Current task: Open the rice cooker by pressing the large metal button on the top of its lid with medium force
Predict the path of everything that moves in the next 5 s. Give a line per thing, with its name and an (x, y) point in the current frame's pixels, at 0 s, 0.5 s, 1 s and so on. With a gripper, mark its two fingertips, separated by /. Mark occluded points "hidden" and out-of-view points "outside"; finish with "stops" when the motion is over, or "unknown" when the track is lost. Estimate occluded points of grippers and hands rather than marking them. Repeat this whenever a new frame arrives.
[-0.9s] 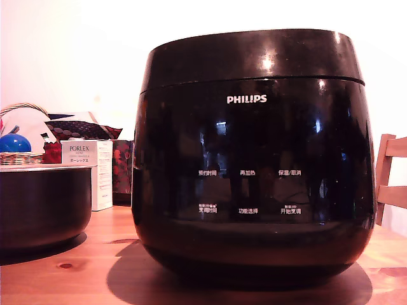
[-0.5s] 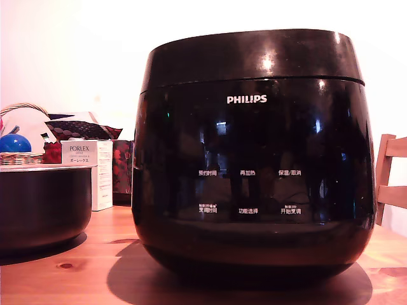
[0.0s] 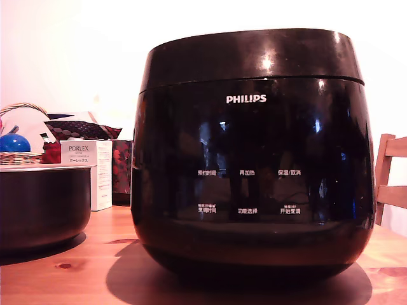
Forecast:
black rice cooker lid: (252, 58) (252, 58) (252, 58) (252, 58) (252, 58) (252, 58) (252, 58) (252, 58) (252, 58) (251, 46) (251, 37)
black robot gripper: outside outside outside outside (237, 9)/(234, 8) (260, 34)/(256, 33) (262, 42)/(257, 41) (256, 43)/(252, 42) (261, 44)/(256, 43) outside outside

